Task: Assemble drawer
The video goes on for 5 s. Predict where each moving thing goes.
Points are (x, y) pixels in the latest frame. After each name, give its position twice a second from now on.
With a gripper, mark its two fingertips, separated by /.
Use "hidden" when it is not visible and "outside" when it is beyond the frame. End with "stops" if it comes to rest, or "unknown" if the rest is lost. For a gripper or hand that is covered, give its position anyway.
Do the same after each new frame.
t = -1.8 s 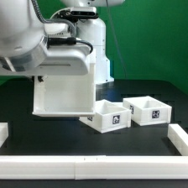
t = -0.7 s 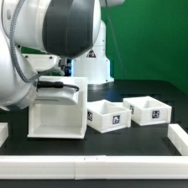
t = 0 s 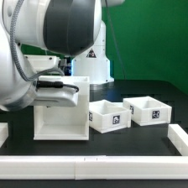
white drawer housing: (62, 108) (59, 109) (59, 109) (59, 109) (60, 110) (64, 111) (68, 112) (83, 115) (112, 121) (139, 125) (157, 125)
gripper: (20, 103)/(45, 104) (6, 107)/(40, 109) (5, 77)/(41, 78) (18, 76)/(49, 77) (19, 90)/(49, 92) (30, 91)/(40, 92) (36, 91)/(37, 91) (45, 92)/(46, 92) (86, 95)/(86, 95) (122, 97)/(122, 98) (143, 97)/(143, 98)

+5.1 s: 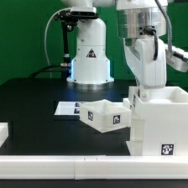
white drawer housing: (161, 125) (161, 125) (159, 125) (152, 125) (152, 125) (152, 125) (152, 124) (154, 123) (157, 123) (158, 124) (159, 125)
gripper: (143, 97)/(144, 98) (143, 97)/(144, 98) (129, 84)/(136, 90) (116, 65)/(137, 67) (117, 67)/(139, 69) (135, 83)/(154, 89) (137, 91)/(153, 96) (145, 94)/(146, 95) (154, 95)/(155, 95) (165, 97)/(165, 97) (164, 96)/(169, 98)

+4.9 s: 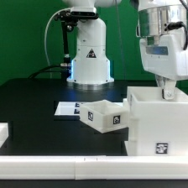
gripper: (165, 96)/(167, 97) (161, 94)/(172, 99) (161, 94)/(173, 99) (165, 96)/(169, 98) (167, 97)/(168, 97) (167, 97)/(167, 97) (164, 96)/(170, 99) (160, 92)/(172, 97) (156, 66)/(176, 65) (154, 65)/(181, 62) (146, 75)/(173, 74)

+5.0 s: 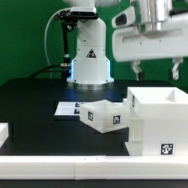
white drawer with knob: (147, 110) (147, 110) (147, 110) (147, 110) (147, 110) (142, 104) (125, 83) (110, 86) (90, 89) (84, 89) (85, 97)
white drawer with knob: (105, 116) (105, 116) (105, 116) (105, 116) (104, 116) (98, 118) stops
gripper: (146, 75)/(173, 74) (150, 100)/(177, 103) (151, 103)/(176, 106) (151, 115)/(174, 119) (158, 116)/(166, 118) (162, 105)/(163, 105) (137, 81)/(139, 81) (128, 86)/(129, 86) (111, 86)/(112, 86) (102, 86)/(104, 86) (100, 93)/(101, 92)

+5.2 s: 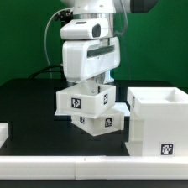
white drawer with knob: (86, 100) (86, 110) (85, 119) (98, 130) (105, 133) (111, 136) (116, 138) (116, 140) (113, 143) stops
gripper: (97, 93)/(97, 93) (82, 104)/(82, 103) (78, 108)/(78, 107) (92, 119)/(91, 119) (89, 120)/(89, 119) (106, 125)/(106, 124) (109, 127)/(108, 127) (110, 129)/(110, 128) (112, 135)/(112, 134) (109, 134)/(110, 133) (111, 134)/(110, 134)

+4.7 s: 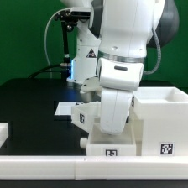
white drawer with knob: (110, 144) (113, 144) (114, 144) (117, 143) (117, 143) (115, 144) (115, 145) (115, 145) (115, 145) (131, 144) (149, 142)
gripper: (109, 134)/(109, 133) (108, 134)/(108, 134) (107, 135)/(107, 134) (111, 134)/(110, 133) (111, 134)/(111, 134) (109, 137)/(109, 132) (110, 133)/(108, 120) (84, 132)/(85, 118) (68, 141)/(71, 125) (91, 139)/(95, 125) (114, 138)/(117, 124)

